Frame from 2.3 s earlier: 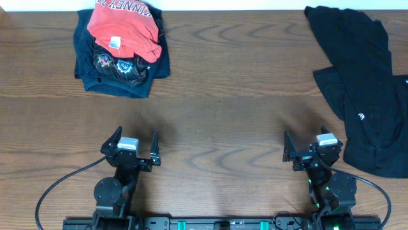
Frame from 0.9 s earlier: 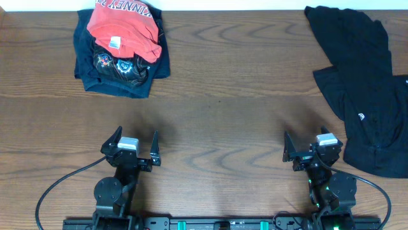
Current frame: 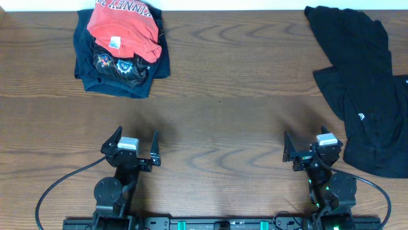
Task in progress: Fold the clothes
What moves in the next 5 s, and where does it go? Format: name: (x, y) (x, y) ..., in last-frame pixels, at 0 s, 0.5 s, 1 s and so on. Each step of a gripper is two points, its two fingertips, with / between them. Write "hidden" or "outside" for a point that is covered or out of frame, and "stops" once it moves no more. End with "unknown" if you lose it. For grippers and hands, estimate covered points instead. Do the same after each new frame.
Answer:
black shirt: (365, 93) (365, 93) (365, 93) (365, 93) (365, 93) (365, 93) (365, 93) (365, 93) (365, 93) (363, 93) (343, 93)
robot's left gripper: (122, 127)/(156, 132) (122, 127)/(156, 132) (122, 127)/(156, 132) (123, 126)/(157, 131) (126, 121)/(160, 128) (129, 101)/(163, 107) (139, 112)/(168, 115) (141, 116)/(170, 119) (141, 116)/(170, 118) (141, 113)/(170, 116) (141, 111)/(170, 114)
robot's right gripper: (287, 133)/(321, 128) (287, 133)/(321, 128) (288, 133)/(321, 127) (284, 130)/(318, 120) (288, 123)/(324, 111) (290, 83)/(325, 77) (296, 68)/(323, 69) (316, 84)/(337, 88) (327, 83)/(330, 84) (322, 87)/(322, 87) (301, 78)/(301, 78)

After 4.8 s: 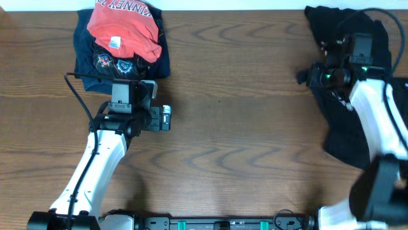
black shirt: (360, 93) (317, 100) (296, 117) (312, 116) (310, 116) (310, 116) (310, 116) (310, 116) (310, 116) (309, 115) (269, 122)
robot's left gripper: (141, 112)/(170, 115) (141, 110)/(170, 113) (141, 105)/(171, 109) (164, 114)/(190, 123) (223, 122)/(241, 145) (251, 116)/(265, 142) (263, 119)/(275, 146) (267, 126)/(276, 149) (264, 128)/(265, 131) (243, 97)/(243, 98) (168, 71)/(169, 72)
robot's right gripper: (311, 76)/(311, 76) (278, 98)/(278, 98) (368, 95)/(368, 95) (370, 72)/(370, 72) (359, 74)/(359, 74) (357, 76)/(357, 76) (356, 76)/(356, 76) (354, 77)/(354, 77) (354, 77)/(354, 77) (355, 75)/(355, 75) (373, 96)/(373, 96)

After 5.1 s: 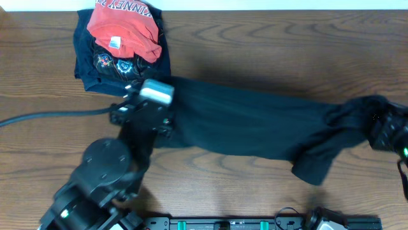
black shirt: (261, 124) (263, 130) (265, 135) (259, 103) (256, 93) stops
robot's left gripper: (159, 73)/(160, 73) (121, 85)/(122, 86) (157, 77)/(158, 77) (170, 42)/(171, 42) (188, 26)/(188, 26) (177, 30)/(201, 36) (152, 34)/(185, 44) (122, 91)/(160, 98) (134, 110)/(166, 112) (143, 123)/(172, 125) (148, 128)/(171, 128)
robot's right gripper: (382, 102)/(382, 102) (406, 133)/(406, 133) (397, 111)/(397, 111) (372, 57)/(372, 57) (340, 32)/(340, 32) (314, 34)/(340, 36) (335, 27)/(369, 34) (339, 76)/(373, 88) (304, 109)/(334, 118) (291, 129)/(317, 136) (289, 134)/(312, 141)

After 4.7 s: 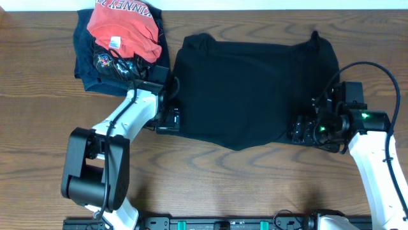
robot's left gripper: (145, 125)/(171, 126) (154, 127)/(171, 126) (168, 122)/(168, 121) (169, 118)/(170, 118) (169, 117)/(170, 117) (163, 105)/(164, 105) (161, 98)/(162, 98) (161, 98)/(162, 98) (161, 99)/(162, 99) (161, 99)/(162, 99) (160, 104)/(161, 104)
robot's right gripper: (289, 134)/(313, 141) (291, 135)/(311, 141) (298, 145)/(312, 150) (292, 142)/(307, 147) (299, 148)/(299, 148) (311, 141)/(311, 141) (311, 94)/(311, 94) (290, 94)/(312, 98) (267, 116)/(280, 115) (267, 126)/(278, 125) (278, 132)/(278, 132)

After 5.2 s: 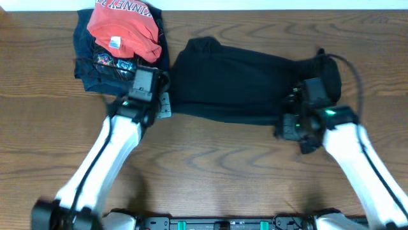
black shirt: (255, 88) (251, 97) (253, 101) stops
robot's left gripper: (157, 103)/(157, 103) (146, 111)/(147, 111) (149, 107)/(150, 107) (164, 96)/(165, 96) (164, 94)/(169, 94) (152, 84)/(181, 86) (168, 43)/(196, 52) (175, 50)/(197, 59) (181, 50)/(195, 56) (187, 57)/(191, 58) (183, 59)/(184, 59)
robot's right gripper: (291, 132)/(291, 132) (323, 143)/(323, 143) (318, 128)/(318, 128) (317, 111)/(317, 111) (311, 117)/(311, 117) (309, 110)/(325, 114) (310, 85)/(331, 88) (311, 84)/(330, 86) (312, 83)/(330, 86) (313, 81)/(329, 83) (315, 68)/(327, 69)

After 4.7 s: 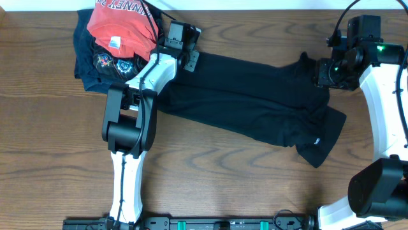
black shirt: (256, 102) (256, 101) (256, 101) (256, 101) (256, 105) (258, 111) (260, 115) (261, 115) (262, 115) (268, 113) (273, 113)
robot's left gripper: (188, 55)/(188, 55) (181, 51)/(181, 52) (178, 48)/(179, 48) (177, 47)/(178, 48) (171, 52)/(171, 53) (160, 73)/(161, 73) (138, 77)/(168, 87) (129, 65)/(163, 72) (127, 63)/(162, 70) (127, 63)/(162, 70) (134, 68)/(168, 74)
robot's right gripper: (314, 78)/(329, 80) (310, 62)/(323, 63) (298, 63)/(312, 64) (307, 64)/(307, 64) (316, 64)/(316, 64) (310, 106)/(310, 106) (296, 115)/(313, 119) (299, 110)/(328, 119) (304, 125)/(329, 139) (327, 111)/(349, 124) (335, 98)/(363, 110)

